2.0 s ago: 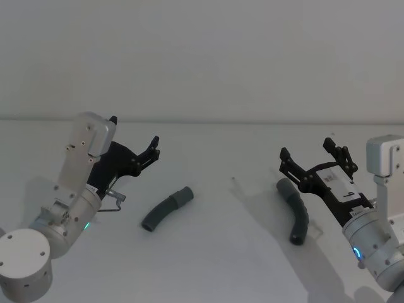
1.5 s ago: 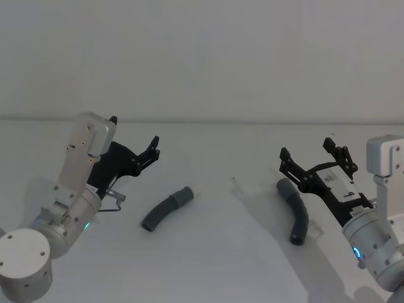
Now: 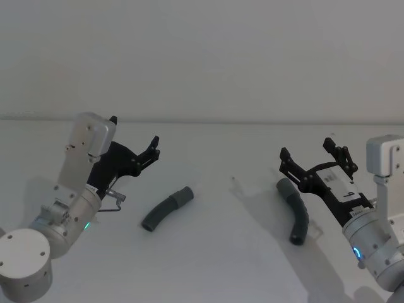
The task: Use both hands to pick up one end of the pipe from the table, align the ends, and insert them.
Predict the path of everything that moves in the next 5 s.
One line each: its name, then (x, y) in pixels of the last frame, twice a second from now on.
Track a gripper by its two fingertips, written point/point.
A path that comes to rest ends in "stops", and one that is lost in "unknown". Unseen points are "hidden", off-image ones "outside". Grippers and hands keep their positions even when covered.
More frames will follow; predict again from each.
robot's left gripper: (115, 117)/(156, 137) (115, 117)/(156, 137) (116, 117)/(156, 138) (137, 134)/(174, 160) (155, 156)/(186, 187) (160, 168)/(188, 200) (164, 176)/(192, 205) (167, 181)/(194, 208) (169, 181)/(198, 207) (171, 184)/(200, 210) (169, 187)/(198, 212)

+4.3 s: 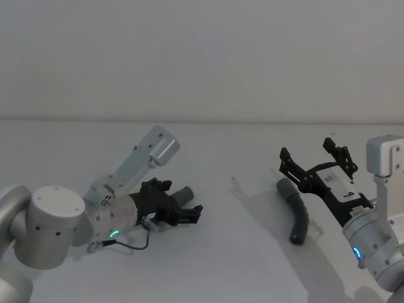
robot's left gripper: (171, 183)/(200, 208) (170, 186)/(199, 211) (172, 189)/(196, 210) (177, 194)/(189, 204) stops
robot's right gripper: (284, 151)/(325, 140) (284, 151)/(325, 140) (284, 151)/(325, 140) (284, 151)/(325, 140) (284, 153)/(325, 142) (282, 172)/(321, 157) (279, 189)/(316, 175) (280, 194)/(317, 182) (279, 203)/(315, 190) (276, 206)/(311, 193) (276, 207)/(311, 195)

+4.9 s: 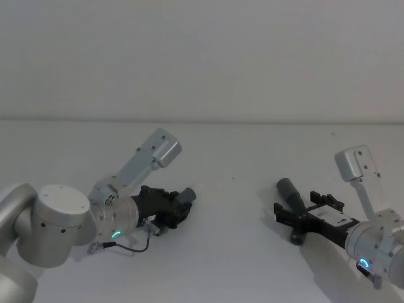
gray hose with white connector: (173, 208) (173, 208) (173, 208) (173, 208) (173, 208) (170, 191) (168, 175) (167, 169) (166, 169) (174, 174) (181, 175)
gray corrugated hose: (297, 210) (297, 210) (297, 210) (295, 211) (295, 211) (293, 196) (293, 186) (292, 190) (292, 191) (287, 190) (276, 194)
robot's left gripper: (178, 195)/(188, 204) (178, 195)/(188, 204) (178, 195)/(188, 204) (178, 195)/(188, 204) (178, 195)/(188, 204) (175, 179)/(186, 189) (174, 162)/(184, 173) (176, 156)/(183, 169) (177, 156)/(181, 170) (186, 164)/(189, 180) (195, 164)/(197, 180)
robot's right gripper: (276, 207)/(311, 195) (276, 209)/(310, 197) (279, 208)/(306, 199) (287, 206)/(299, 202) (288, 206)/(297, 202) (286, 192)/(295, 188) (285, 182)/(294, 176) (284, 189)/(290, 179) (283, 190)/(289, 179) (278, 189)/(283, 179) (267, 194)/(272, 183)

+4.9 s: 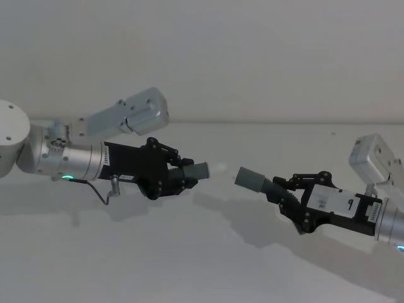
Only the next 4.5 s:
gray hose with white connector: (180, 175) (186, 175) (184, 173) (184, 171) (184, 170) (185, 171) (187, 173) (189, 175) (190, 179) (188, 184)
gray corrugated hose: (277, 194) (271, 194) (272, 192) (272, 190) (272, 189) (273, 187) (274, 185) (272, 185) (272, 187) (271, 189)
robot's left gripper: (193, 164)/(196, 180) (199, 164)/(202, 180) (198, 162)/(200, 178) (196, 157)/(199, 172) (197, 158)/(200, 174) (197, 158)/(200, 174) (199, 162)/(202, 179) (201, 164)/(204, 181) (205, 168)/(207, 185) (203, 175)/(204, 193)
robot's right gripper: (269, 194)/(274, 183) (263, 194)/(268, 183) (264, 192)/(269, 181) (264, 192)/(269, 181) (264, 189)/(269, 178) (265, 187)/(270, 177) (265, 186)/(271, 175) (264, 185)/(270, 173) (261, 186)/(267, 174) (261, 187)/(266, 175)

